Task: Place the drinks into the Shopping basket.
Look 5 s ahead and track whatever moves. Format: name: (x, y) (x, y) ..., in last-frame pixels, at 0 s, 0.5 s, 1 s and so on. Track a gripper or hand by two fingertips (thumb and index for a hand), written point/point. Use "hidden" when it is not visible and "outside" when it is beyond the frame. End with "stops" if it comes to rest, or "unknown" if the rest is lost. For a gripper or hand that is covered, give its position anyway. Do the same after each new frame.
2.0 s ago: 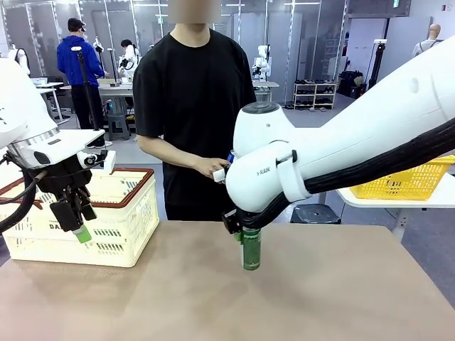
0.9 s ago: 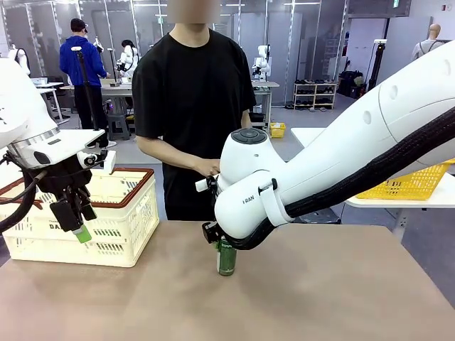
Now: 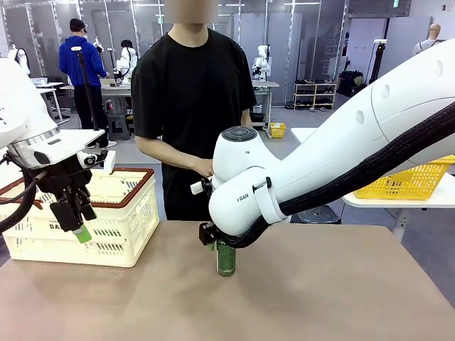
blue Pocari Sweat can: hidden hidden hidden (232, 171) (234, 171) (235, 172) (235, 173) (237, 178) (243, 195) (253, 234) (257, 240)
hand on the left: (226, 163)/(235, 171) (227, 164)/(235, 172) (228, 164)/(236, 172) (228, 165)/(236, 173) (229, 165)/(238, 173) (230, 166)/(238, 173) (230, 166)/(238, 174) (232, 171)/(241, 180) (237, 186)/(245, 197) (246, 220)/(253, 236) (250, 223)/(253, 239)
hand on the right: outside outside outside outside (255, 193)/(257, 200) (255, 193)/(257, 201) (255, 193)/(257, 201) (256, 193)/(258, 200) (257, 192)/(258, 199) (260, 187)/(261, 194) (269, 183)/(271, 190)
robot's left gripper: (86, 241)/(93, 219) (86, 241)/(93, 219) (86, 241)/(93, 219) (86, 241)/(93, 219) (86, 240)/(93, 219) (86, 240)/(93, 219) (86, 240)/(93, 219) (95, 237)/(103, 214) (146, 220)/(153, 197) (185, 225)/(189, 203) (172, 223)/(177, 200)
robot's right gripper: (235, 234)/(209, 246) (239, 225)/(212, 240) (237, 212)/(209, 228) (265, 214)/(236, 229) (338, 218)/(308, 230) (387, 234)/(356, 245) stops

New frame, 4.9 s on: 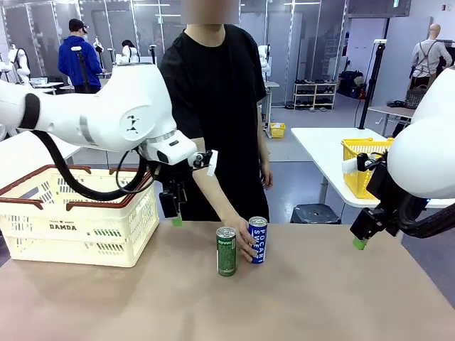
blue Pocari Sweat can: hidden hidden hidden hidden (386, 135) (329, 144) (257, 156) hidden (234, 156) (240, 154) (250, 150)
hand on the left: (250, 225)/(256, 242) (248, 216)/(240, 227) (229, 217)/(226, 223) (228, 214)/(227, 220) (216, 215)/(214, 221) (201, 213)/(198, 219) (186, 210)/(182, 216) (179, 201)/(176, 209) (173, 199)/(171, 207) (175, 203)/(173, 211) (183, 211)/(180, 218)
hand on the right: (264, 183)/(267, 190) (286, 184)/(287, 189) (314, 176)/(316, 181) (383, 149)/(393, 146) (380, 130)/(393, 122) (323, 135)/(336, 134) (254, 147)/(265, 155) (235, 150)/(246, 161) (233, 148)/(243, 160) (241, 146)/(247, 158) (256, 142)/(255, 158)
robot's left gripper: (179, 223)/(184, 200) (131, 239)/(139, 213) (120, 252)/(128, 224) (141, 243)/(148, 216) (190, 231)/(195, 206) (217, 231)/(217, 208) (225, 233)/(222, 210) (225, 231)/(222, 209) (227, 233)/(224, 211) (228, 240)/(227, 218) (229, 248)/(228, 226)

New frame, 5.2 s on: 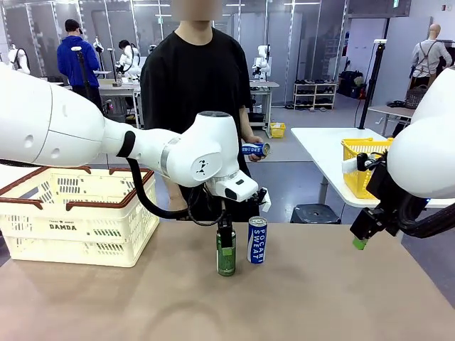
green drink can: (226, 251) (226, 251) (226, 251) (227, 252) (225, 246) (203, 214) (181, 183) (176, 177) (165, 173) (139, 160) (92, 155)
blue Pocari Sweat can: (255, 149) (269, 150) (284, 152) (300, 154) (309, 156) (305, 157) (301, 158) (286, 157) (271, 156) (258, 155) (246, 154)
hand on the left: (186, 214)/(183, 220) (198, 214)/(194, 220) (210, 214)/(206, 220) (221, 214)/(218, 220) (229, 214)/(225, 220) (232, 214)/(228, 220) (235, 214)/(231, 220) (254, 179)/(256, 192) (264, 152)/(271, 168) (253, 151)/(262, 162) (241, 149)/(252, 159)
hand on the right: (262, 141)/(259, 158) (276, 141)/(274, 159) (291, 143)/(289, 160) (307, 146)/(306, 164) (316, 147)/(313, 166) (312, 147)/(309, 167) (309, 148)/(306, 167) (295, 148)/(295, 166) (278, 146)/(282, 162) (259, 143)/(267, 157) (246, 140)/(255, 152)
robot's left gripper: (229, 251)/(227, 229) (229, 256)/(227, 234) (227, 255)/(227, 239) (229, 251)/(228, 246) (232, 249)/(231, 236) (219, 219)/(220, 207) (181, 180)/(185, 169) (171, 176)/(176, 165) (173, 177)/(178, 167) (152, 168)/(156, 158) (93, 150)/(94, 140)

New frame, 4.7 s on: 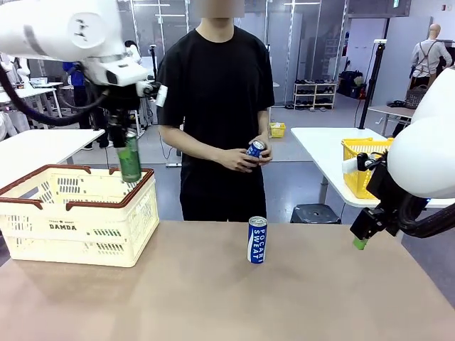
green drink can: (128, 156) (68, 155) (53, 168) (55, 172) (60, 183) (65, 200) (68, 209) (69, 214) hidden hidden hidden
blue Pocari Sweat can: (252, 154) (241, 154) (231, 156) (228, 155) (228, 154) (232, 154) (234, 154) (235, 153) (236, 152) (239, 152) (242, 152)
hand on the left: (248, 150)/(259, 160) (237, 149)/(247, 158) (227, 148)/(237, 158) (224, 148)/(234, 157) (224, 147)/(234, 156) (228, 148)/(238, 156) (229, 148)/(240, 156) (231, 148)/(241, 155) (233, 146)/(244, 153) (235, 146)/(247, 155) (238, 146)/(250, 156)
hand on the right: (252, 142)/(262, 154) (242, 139)/(250, 150) (246, 153)/(243, 165) (246, 176)/(246, 184) (249, 185)/(250, 192) (252, 185)/(253, 192) (253, 185)/(254, 192) (252, 184)/(253, 191) (249, 177)/(250, 185) (248, 163)/(250, 174) (248, 150)/(250, 163)
robot's left gripper: (129, 158)/(132, 147) (69, 156)/(69, 146) (51, 170)/(50, 160) (53, 177)/(52, 167) (56, 183)/(56, 174) (61, 202)/(62, 193) (65, 211)/(67, 201) (64, 218)/(66, 208) (64, 224)/(67, 215) (64, 224)/(67, 212) (63, 221)/(67, 206)

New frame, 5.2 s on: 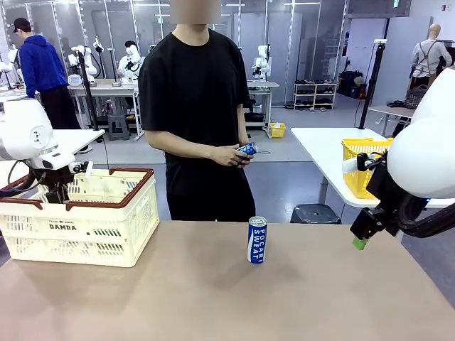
blue Pocari Sweat can: (243, 152) (254, 150) (265, 149) (280, 148) (293, 149) (301, 150) (302, 151) (299, 151) stops
hand on the left: (239, 146)/(251, 156) (208, 195)/(207, 201) (197, 208)/(193, 213) (210, 207)/(207, 212) (223, 208)/(220, 215) (229, 210)/(225, 216) (226, 210)/(222, 216) (219, 210)/(215, 216) stops
hand on the right: (247, 144)/(250, 158) (261, 142)/(261, 157) (273, 140)/(273, 155) (289, 139)/(290, 155) (303, 140)/(303, 157) (311, 141)/(310, 158) (312, 141)/(311, 159) (309, 141)/(308, 160) stops
robot's left gripper: (62, 218)/(67, 203) (58, 200)/(62, 185) (57, 196)/(61, 181) (57, 197)/(61, 181) (58, 193)/(61, 178) (72, 159)/(78, 141) (104, 157)/(114, 138) (106, 160)/(117, 141) (118, 162)/(129, 143) (181, 173)/(191, 152) (240, 191)/(249, 169)

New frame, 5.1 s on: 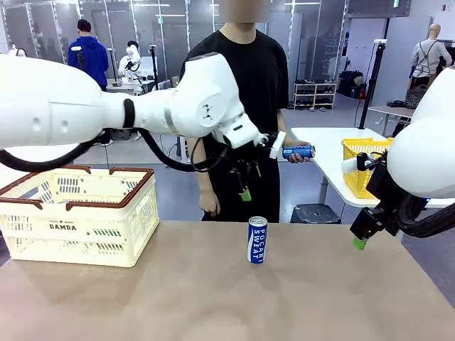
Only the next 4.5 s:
robot's left gripper: (247, 195)/(256, 174) (258, 211)/(269, 192) (257, 212)/(269, 193) (254, 222)/(266, 203) (251, 232)/(262, 214) (249, 239)/(260, 220) (251, 239)/(259, 222) (256, 238)/(260, 231) (257, 237)/(259, 232) (255, 227)/(259, 216)

